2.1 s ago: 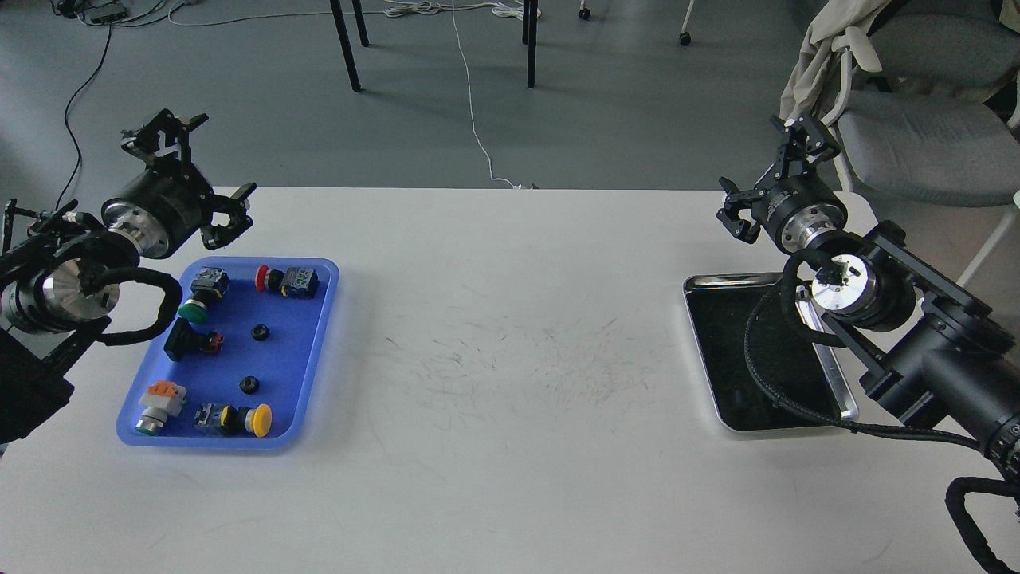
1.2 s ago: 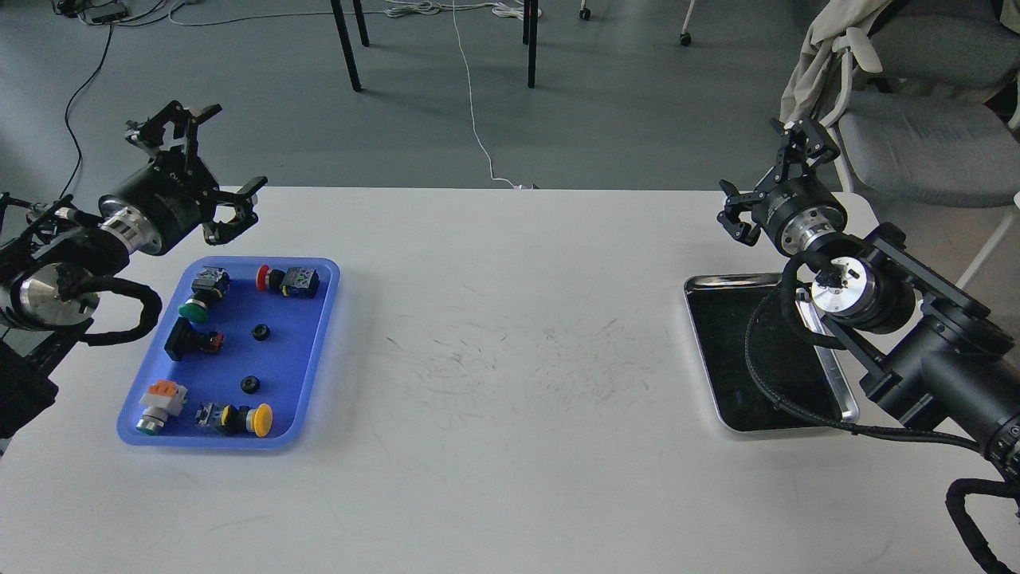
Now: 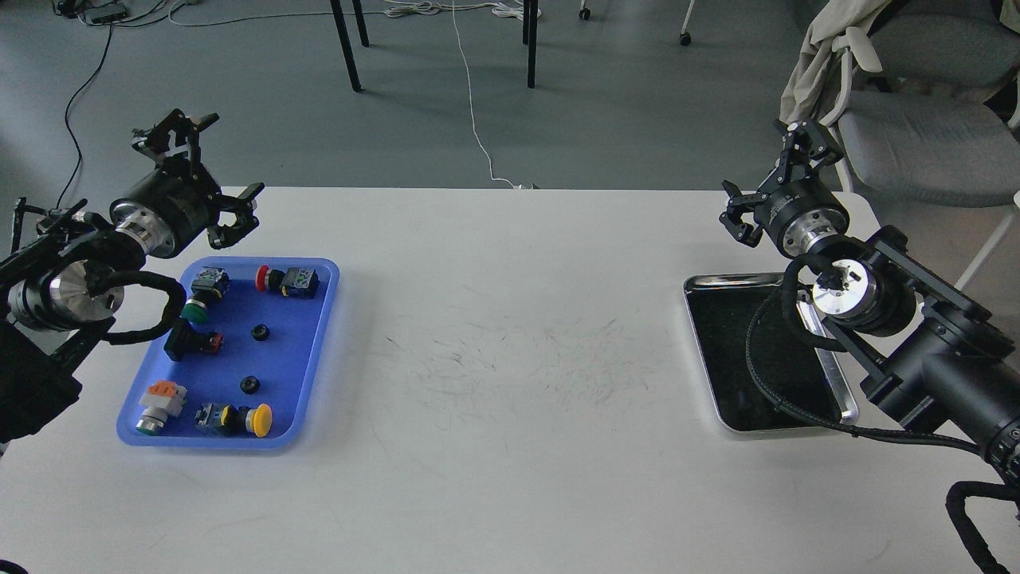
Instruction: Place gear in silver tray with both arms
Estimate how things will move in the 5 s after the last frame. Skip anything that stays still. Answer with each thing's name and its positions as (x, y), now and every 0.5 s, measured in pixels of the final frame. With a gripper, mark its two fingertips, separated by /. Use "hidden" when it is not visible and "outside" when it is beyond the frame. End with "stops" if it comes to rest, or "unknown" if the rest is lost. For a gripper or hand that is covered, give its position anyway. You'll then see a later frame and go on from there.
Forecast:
robot's left gripper: (210, 122)/(254, 183) (210, 125)/(255, 186) (200, 122)/(244, 184) (180, 143)/(207, 211) (194, 143)/(199, 206) (211, 167)/(192, 216) (281, 254)/(233, 260) (285, 297)/(237, 287) (302, 319)/(254, 307) (306, 327)/(266, 316) (293, 330)/(253, 315)
robot's right gripper: (777, 123)/(729, 178) (778, 121)/(730, 176) (778, 122)/(730, 177) (782, 121)/(734, 177) (780, 123)/(733, 178) (781, 123)/(735, 178) (783, 123)/(737, 178) (790, 122)/(743, 178) stops

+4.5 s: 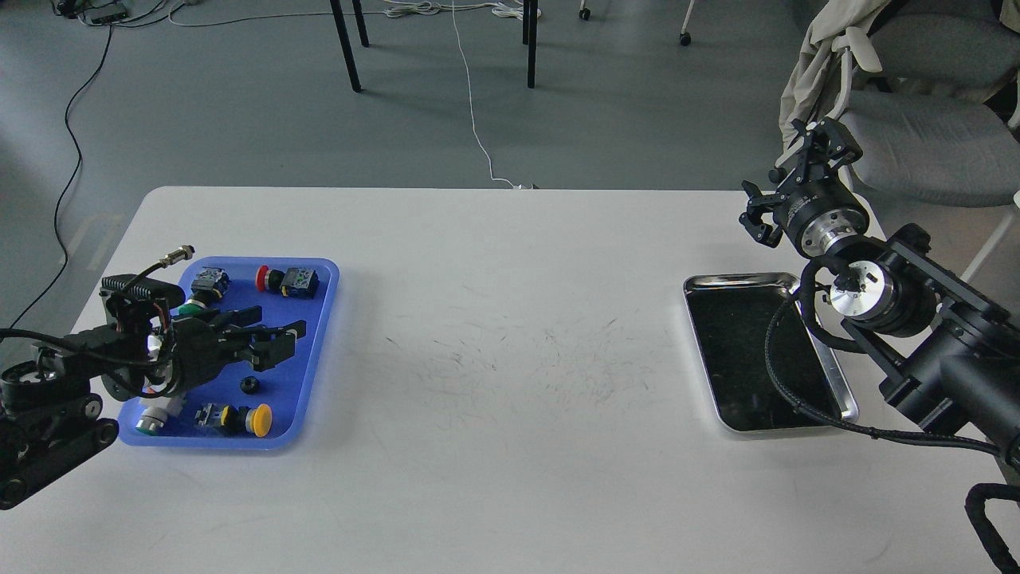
small black gear: hidden hidden hidden (266, 324) (266, 324) (266, 323) (268, 322) (273, 321) (270, 322) (250, 307) (286, 241)
robot's left gripper: (305, 327)/(264, 316) (295, 331)/(257, 316) (287, 336)/(254, 323) (283, 327)/(250, 315) (296, 329)/(264, 316) (290, 322)/(258, 309) (297, 338)/(271, 325) (285, 335)/(270, 327) (273, 332)/(268, 330) (247, 316)/(243, 315) (274, 239)/(270, 238)
robot's right gripper: (796, 122)/(748, 178) (797, 122)/(750, 178) (798, 123)/(751, 179) (800, 124)/(754, 180) (800, 128)/(754, 184) (807, 126)/(761, 182) (815, 126)/(768, 183) stops

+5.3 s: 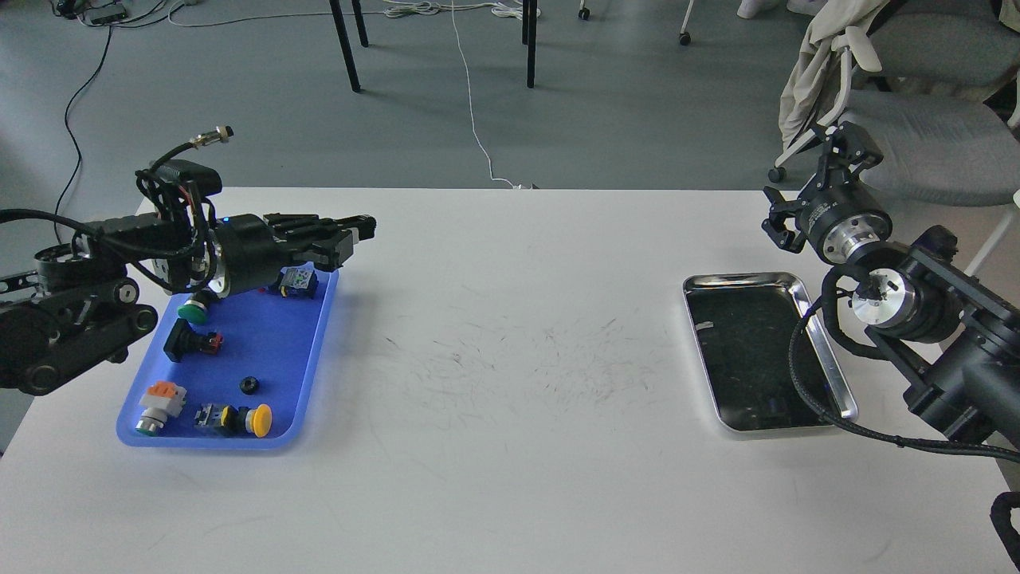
small black gear: (367, 226) (518, 292) (576, 332) (595, 350) (576, 346) (572, 350) (583, 363) (590, 374) (607, 385) stops
robot's left gripper: (366, 227)/(362, 225) (515, 290)/(511, 288) (574, 333)/(571, 330) (608, 358)/(604, 355) (575, 347)/(570, 345) (570, 348)/(565, 345) (585, 362)/(579, 359) (594, 375)/(584, 371) (597, 377)/(581, 371) (599, 304)/(575, 304) (540, 159)/(509, 185)
robot's right gripper: (816, 126)/(771, 183) (858, 78)/(808, 140) (865, 79)/(817, 143) (861, 85)/(814, 148) (857, 90)/(812, 153) (857, 98)/(813, 160) (856, 101)/(812, 163) (857, 102)/(814, 164) (856, 101)/(812, 163) (818, 116)/(785, 179) (815, 76)/(782, 144)

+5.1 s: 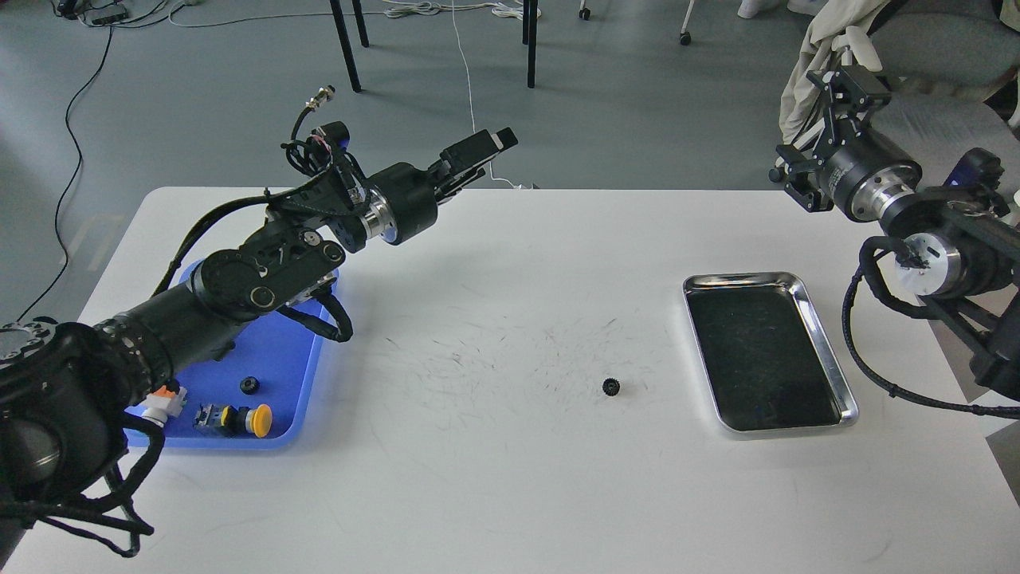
robot's left gripper: (515, 139)/(487, 170) (383, 82)/(372, 130) (275, 76)/(286, 134) (241, 99)/(258, 157) (231, 102)/(251, 160) (204, 103)/(229, 161) (193, 100)/(221, 158) (177, 102)/(209, 160) (172, 112)/(204, 170) (170, 113)/(202, 170) (170, 122)/(201, 179)
robot's right gripper: (814, 73)/(783, 141) (746, 97)/(742, 159) (672, 185)/(701, 219) (652, 266)/(693, 264) (622, 351)/(655, 315) (621, 391)/(643, 347) (607, 400)/(625, 355) (614, 404)/(627, 364) (598, 407)/(608, 369) (604, 400)/(614, 362) (616, 400)/(625, 362)

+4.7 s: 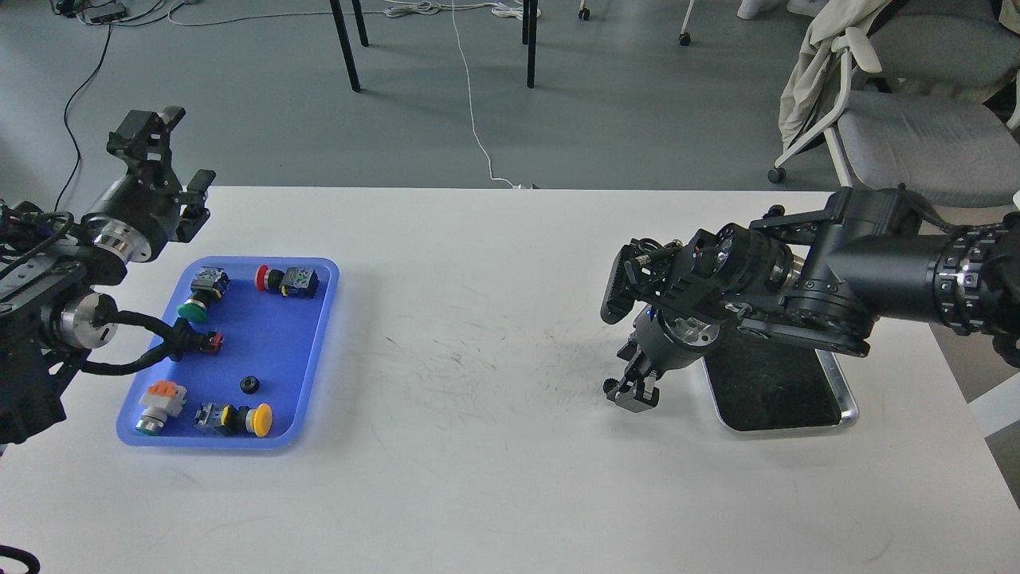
small black gear: (610, 387) (610, 387) (610, 387) (610, 387) (610, 387) (610, 387) (615, 389) (681, 348) (747, 306) (797, 285) (787, 291)
robot's left gripper: (171, 114)/(203, 171) (169, 124)/(201, 181) (169, 125)/(201, 181) (165, 129)/(196, 185) (165, 130)/(197, 187) (163, 130)/(195, 186) (163, 141)/(194, 197) (163, 152)/(193, 207) (165, 154)/(195, 209) (162, 151)/(193, 206) (139, 138)/(176, 194)
robot's right gripper: (617, 400)/(626, 361) (613, 403)/(621, 365) (615, 404)/(623, 369) (607, 408)/(614, 377) (611, 405)/(616, 380) (611, 399)/(615, 380) (618, 393)/(619, 387) (645, 347)/(646, 344) (746, 292)/(747, 292) (808, 277)/(808, 277) (793, 285)/(793, 284)

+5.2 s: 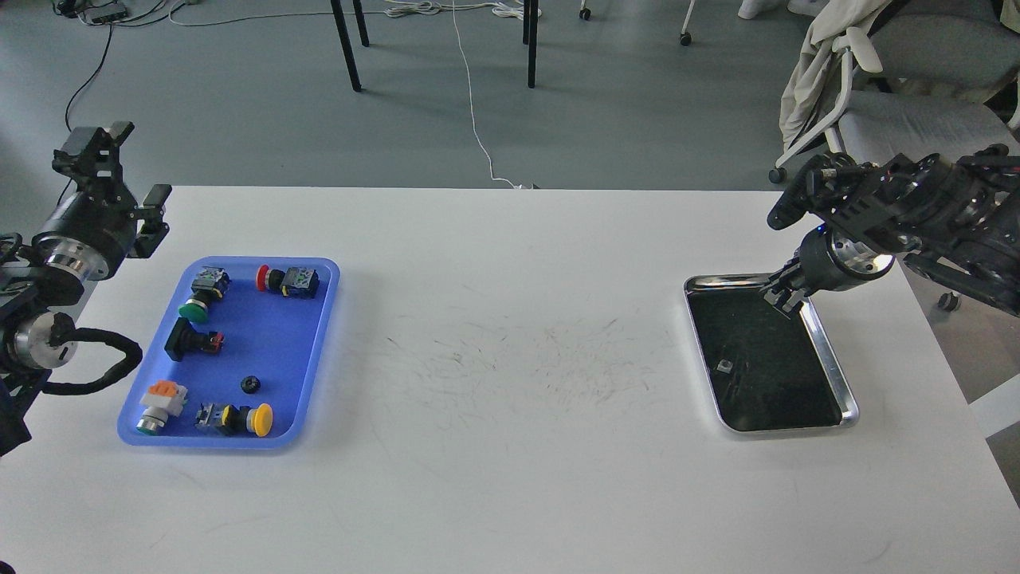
small black gear: (770, 293) (762, 308) (754, 312) (747, 316) stops
robot's left gripper: (122, 130)/(162, 186) (119, 129)/(159, 186) (108, 129)/(148, 186) (107, 133)/(147, 190) (105, 133)/(145, 190) (93, 131)/(139, 189) (79, 128)/(128, 187) (65, 109)/(129, 166) (140, 118)/(196, 177) (157, 163)/(181, 227) (151, 194)/(145, 246)
robot's right gripper: (776, 289)/(776, 288) (765, 303)/(766, 303) (752, 310)/(752, 309) (744, 315)/(754, 300) (736, 310)/(753, 286) (706, 250)/(739, 228) (743, 113)/(783, 122) (839, 24)/(839, 79) (886, 3)/(848, 73) (884, 25)/(842, 93) (884, 38)/(842, 106)

